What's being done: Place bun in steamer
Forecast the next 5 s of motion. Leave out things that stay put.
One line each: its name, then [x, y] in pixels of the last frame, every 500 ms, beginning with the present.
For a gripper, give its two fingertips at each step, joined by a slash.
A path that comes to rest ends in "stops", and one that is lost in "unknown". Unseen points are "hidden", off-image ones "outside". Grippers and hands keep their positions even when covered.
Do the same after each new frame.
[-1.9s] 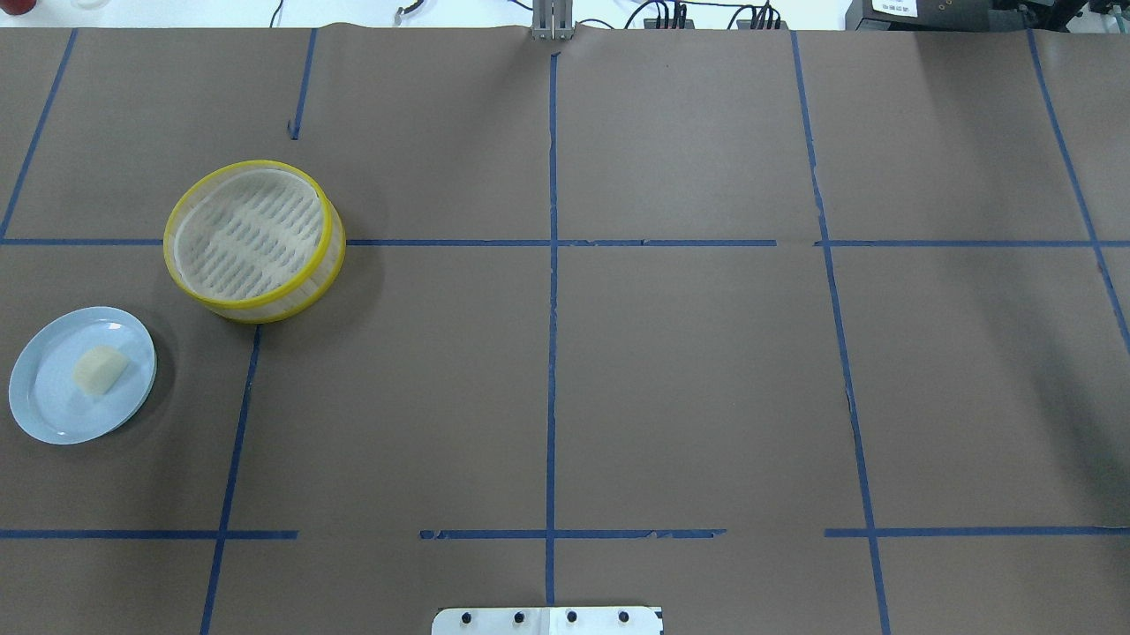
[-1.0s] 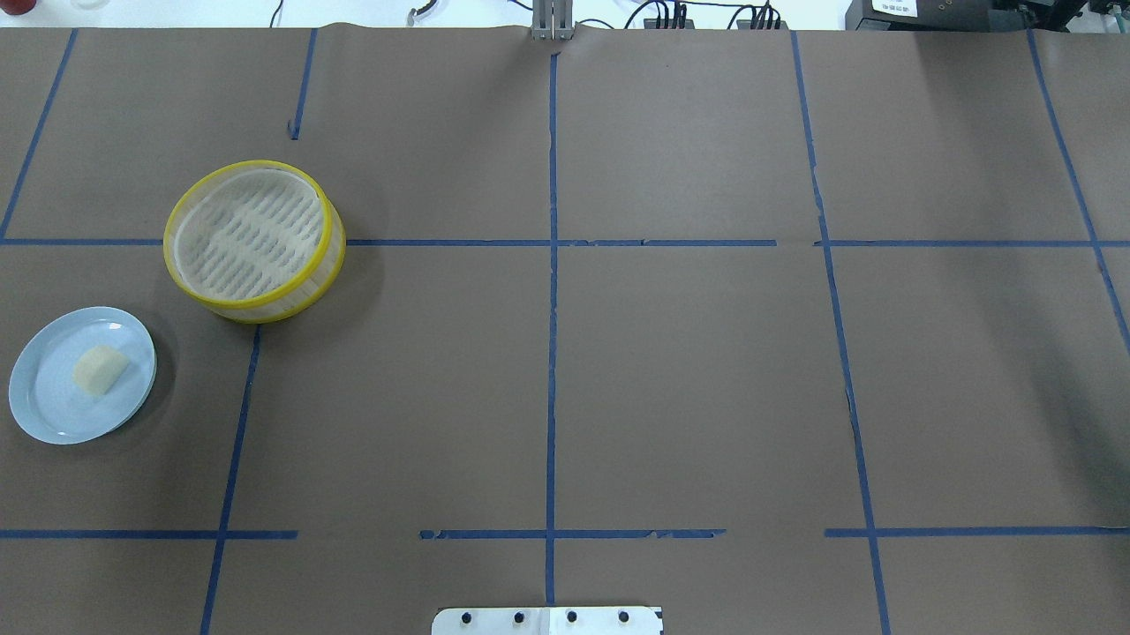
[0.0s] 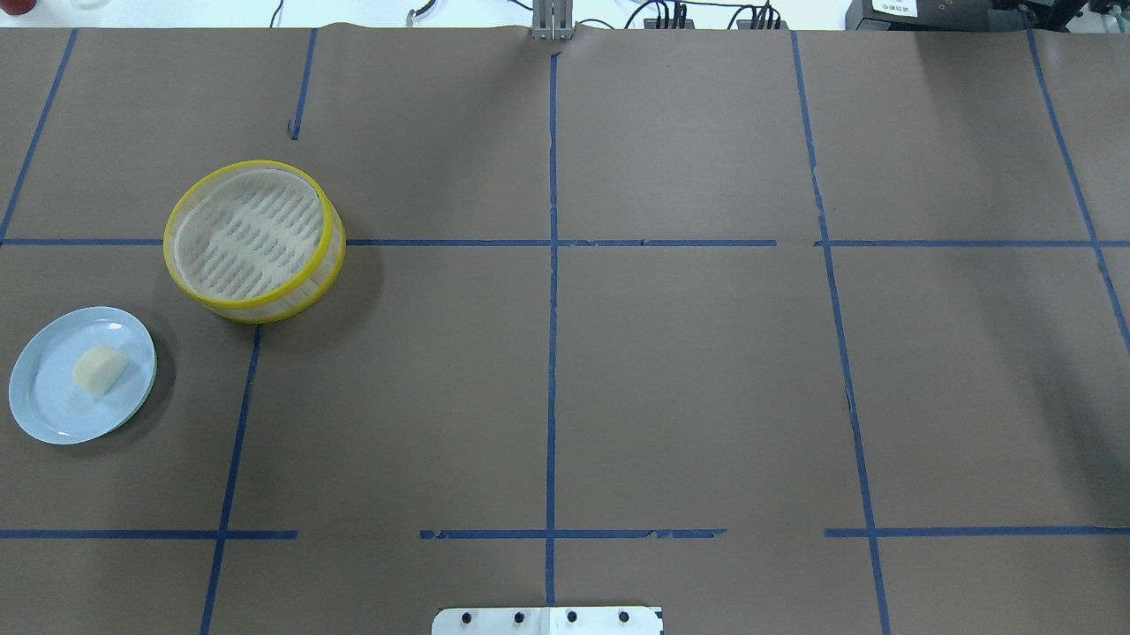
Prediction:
white bun: [99, 370] [99, 370] [99, 370] [99, 370] [99, 370] [99, 370] [99, 370] [99, 370] [99, 370] [81, 355] [49, 321]
robot's left gripper: outside outside/[37, 326] [44, 375]/[109, 377] [62, 378]/[126, 382] [60, 379]/[123, 387] [70, 371]/[133, 384] [72, 363]/[132, 378] [66, 361]/[125, 377] [77, 367]/[115, 379] [89, 374]/[106, 379] [54, 344]/[67, 347]

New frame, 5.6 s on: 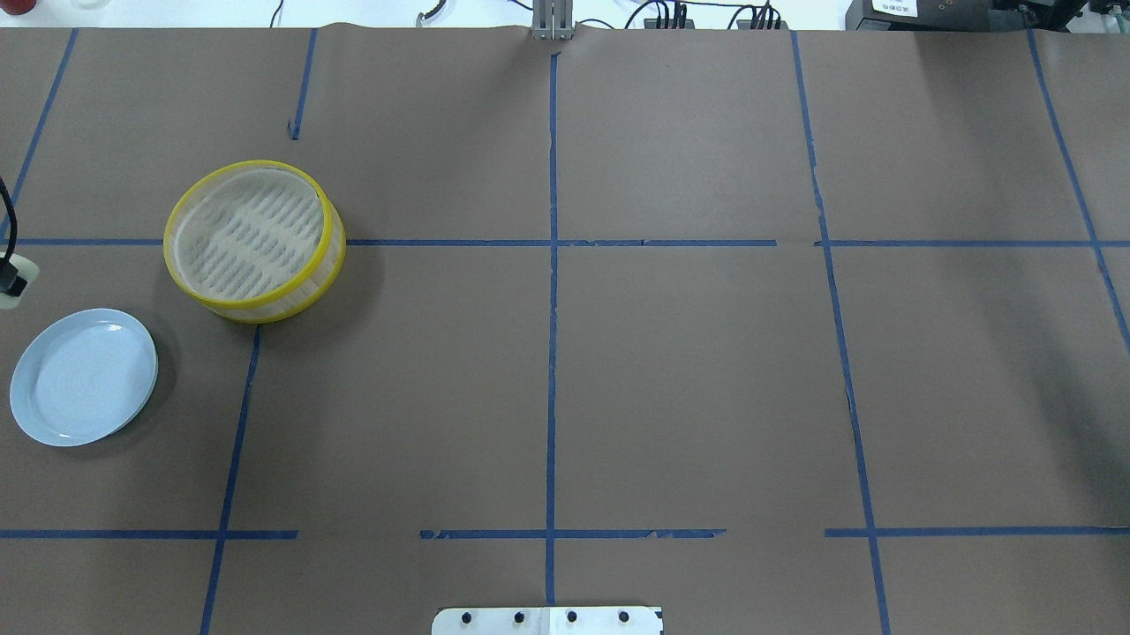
white bun: [12, 282] [38, 160] [144, 174] [217, 203] [245, 227] [252, 234] [260, 240] stops
robot's left gripper: outside/[8, 255] [26, 156]/[48, 161] [141, 166]/[161, 167] [217, 213]/[234, 214] [238, 232]/[254, 233] [245, 239]/[261, 240] [231, 235]/[270, 237] [217, 220]/[280, 224] [133, 179]/[201, 183] outside outside

